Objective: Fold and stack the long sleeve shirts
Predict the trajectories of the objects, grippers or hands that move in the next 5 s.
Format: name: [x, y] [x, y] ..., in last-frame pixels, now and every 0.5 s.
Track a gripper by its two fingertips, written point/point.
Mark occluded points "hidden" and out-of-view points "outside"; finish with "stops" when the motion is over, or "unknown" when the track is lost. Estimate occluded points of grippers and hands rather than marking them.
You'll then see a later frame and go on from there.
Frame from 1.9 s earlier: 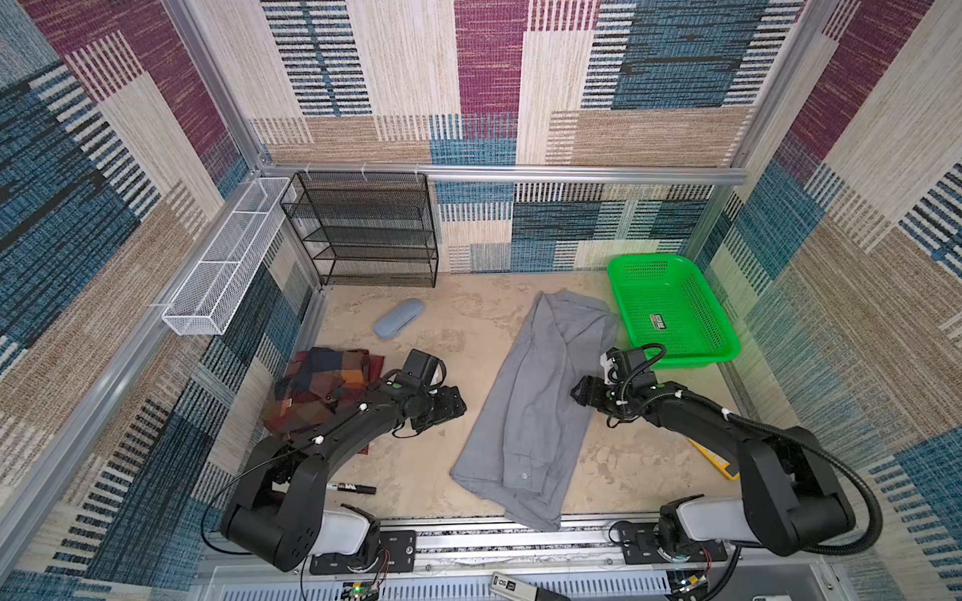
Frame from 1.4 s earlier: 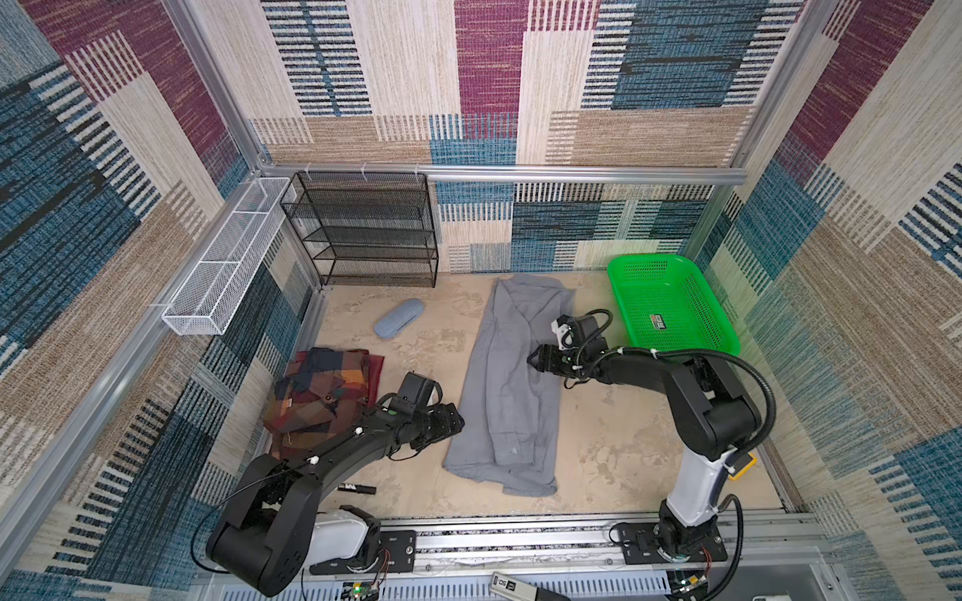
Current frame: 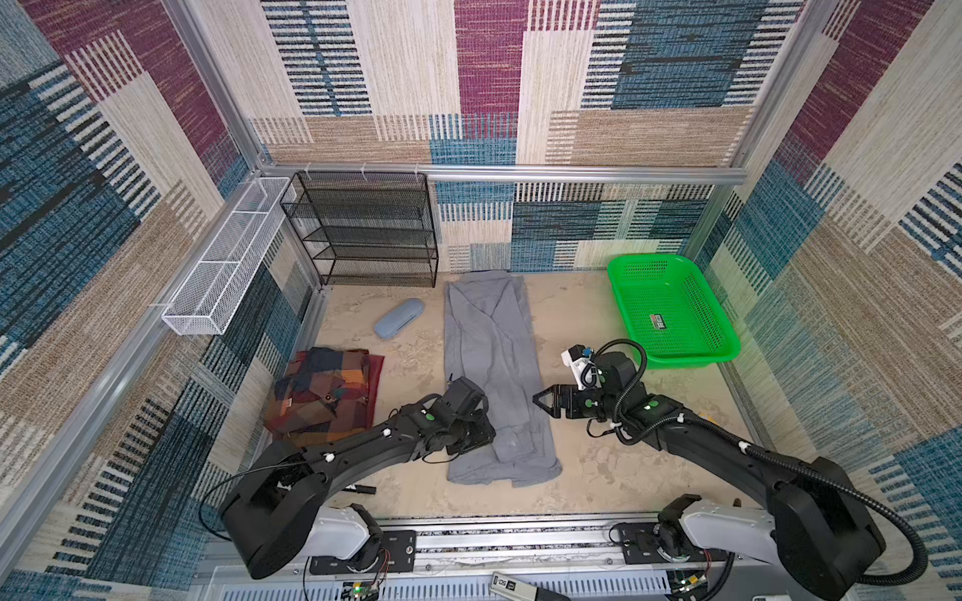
grey long sleeve shirt: [498, 382] [498, 382] [498, 382] [495, 380] [495, 380] [495, 380] [496, 380] [515, 406] [526, 422] stops
robot's left gripper: [481, 439]/[495, 434] [492, 435]/[494, 435] [484, 429]/[485, 428] [463, 456]/[464, 456] [442, 429]/[461, 421] [427, 365]/[448, 359] [421, 372]/[442, 366] [430, 337]/[451, 332] [435, 333]/[452, 330] [451, 324]/[451, 324] [454, 316]/[455, 316]
robot's right gripper: [534, 399]/[555, 399] [537, 396]/[557, 393] [537, 401]/[557, 399] [533, 408]/[552, 407] [525, 403]/[546, 403] [485, 387]/[506, 382] [474, 386]/[488, 381] [504, 427]/[518, 422] [506, 430]/[521, 425] [504, 432]/[518, 426] [501, 435]/[513, 429]

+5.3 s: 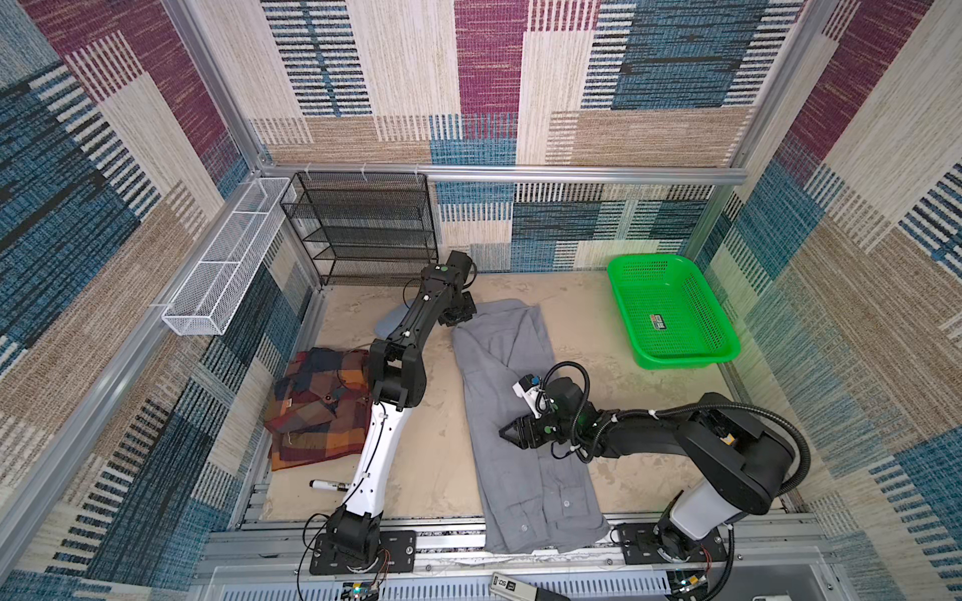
robot's left gripper: [456, 322]/[465, 319] [424, 305]/[449, 295] [406, 351]/[431, 339] [406, 359]/[431, 348] [396, 364]/[420, 351] [395, 364]/[419, 351] [396, 365]/[420, 352] [396, 365]/[420, 352] [396, 365]/[420, 352] [396, 365]/[420, 352] [411, 378]/[434, 362]
robot's right gripper: [500, 433]/[514, 427] [480, 377]/[493, 372] [468, 345]/[470, 344] [484, 343]/[490, 342] [454, 339]/[470, 333] [465, 337]/[466, 337] [486, 328]/[486, 328] [486, 316]/[496, 316] [470, 324]/[471, 324] [468, 316]/[469, 316] [469, 310]/[483, 310]

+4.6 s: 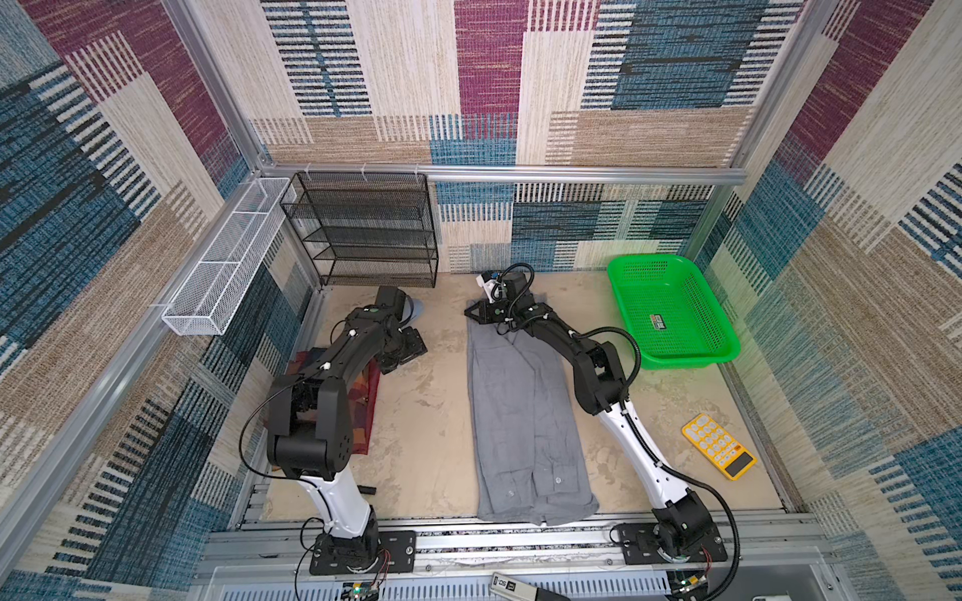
grey long sleeve shirt: [526, 416] [526, 411] [526, 407] [527, 407] [531, 404] [531, 403] [529, 403] [524, 400] [522, 385] [520, 374] [520, 369]
robot's left gripper: [396, 365]/[420, 352] [417, 378]/[440, 362] [444, 446]/[472, 432] [470, 482]/[498, 468] [496, 482]/[514, 473] [502, 483]/[509, 479] [505, 481]/[506, 480] [495, 464]/[496, 463] [491, 433]/[493, 431] [496, 415]/[497, 413] [495, 399]/[496, 398]
robot's right gripper: [467, 311]/[468, 311] [474, 312]/[490, 312] [551, 364]/[581, 364] [572, 457]/[598, 466] [559, 470]/[578, 478] [558, 475]/[569, 479] [566, 478]/[567, 479] [557, 454]/[558, 455] [546, 432]/[547, 432] [549, 412]/[550, 413] [549, 405]/[550, 406]

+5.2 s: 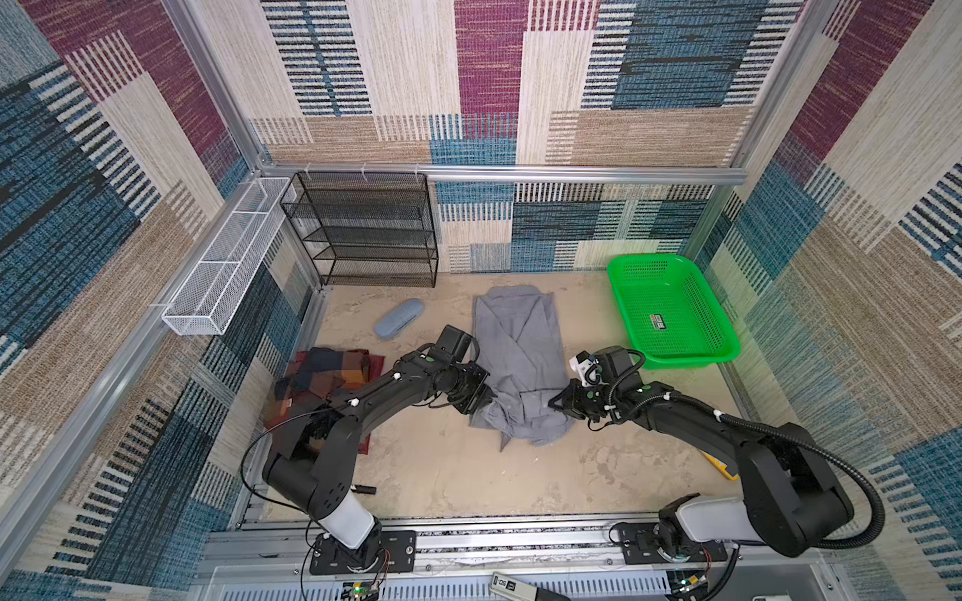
robot's left gripper: [495, 398]/[496, 396] [489, 391]/[498, 376] [487, 376]/[497, 358] [479, 363]/[488, 345] [474, 421]/[489, 406] [504, 420]/[515, 412] [524, 397]/[535, 389] [499, 417]/[512, 410] [506, 420]/[520, 414] [518, 399]/[532, 392] [506, 374]/[517, 365]
robot's right gripper: [549, 404]/[550, 404] [542, 387]/[552, 392] [536, 362]/[553, 373] [537, 363]/[557, 376] [532, 348]/[551, 366] stops

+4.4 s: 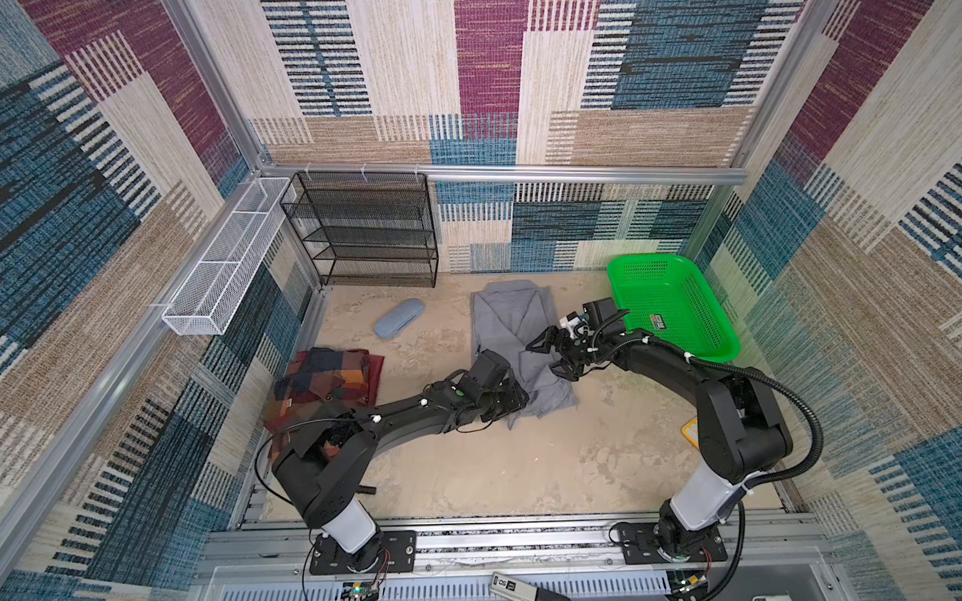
robot's left gripper: [515, 404]/[529, 398] [507, 379]/[519, 371] [509, 354]/[517, 344] [506, 351]/[514, 341] [507, 344]/[516, 334] [482, 351]/[493, 344] [479, 381]/[491, 375] [475, 408]/[493, 398] [486, 420]/[505, 410] [494, 416]/[503, 411] [494, 419]/[495, 418]
robot's right gripper: [527, 348]/[545, 368] [527, 348]/[545, 369] [525, 340]/[543, 361] [535, 327]/[553, 349] [550, 312]/[567, 332] [536, 350]/[536, 351] [551, 372]/[558, 379] [565, 380]/[590, 396] [563, 397]/[583, 408] [567, 404]/[570, 405] [569, 416]/[570, 416]

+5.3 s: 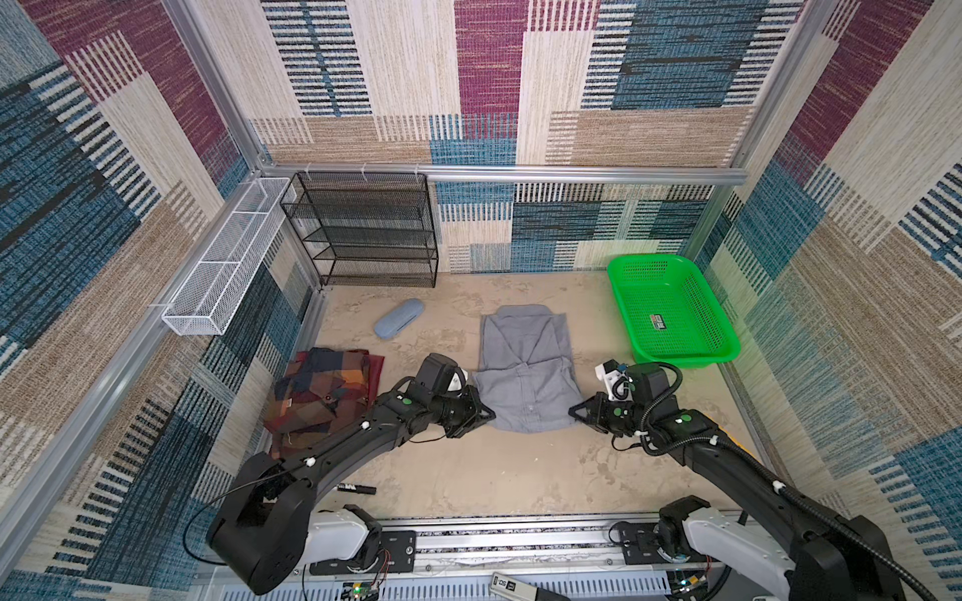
grey long sleeve shirt: [526, 371] [535, 363] [542, 357] [543, 370] [545, 391] [546, 383] [538, 393] [535, 398] [541, 382] [537, 378] [527, 373]
robot's left gripper: [494, 416]/[495, 415] [507, 399]/[508, 397] [516, 372]/[516, 370] [505, 405]/[506, 403] [510, 415]/[510, 413] [519, 391]/[519, 390] [510, 408]/[511, 406] [501, 421]/[502, 419] [505, 399]/[506, 397] [497, 390]/[498, 388] [490, 372]/[491, 370]
robot's right gripper: [569, 411]/[570, 412] [570, 390]/[571, 391] [574, 368]/[575, 368] [581, 390]/[582, 390] [583, 401]/[584, 402] [584, 387]/[585, 388] [575, 395]/[576, 396] [574, 408]/[575, 409] [575, 402]/[576, 403] [565, 392]/[566, 394] [560, 372]/[560, 373]

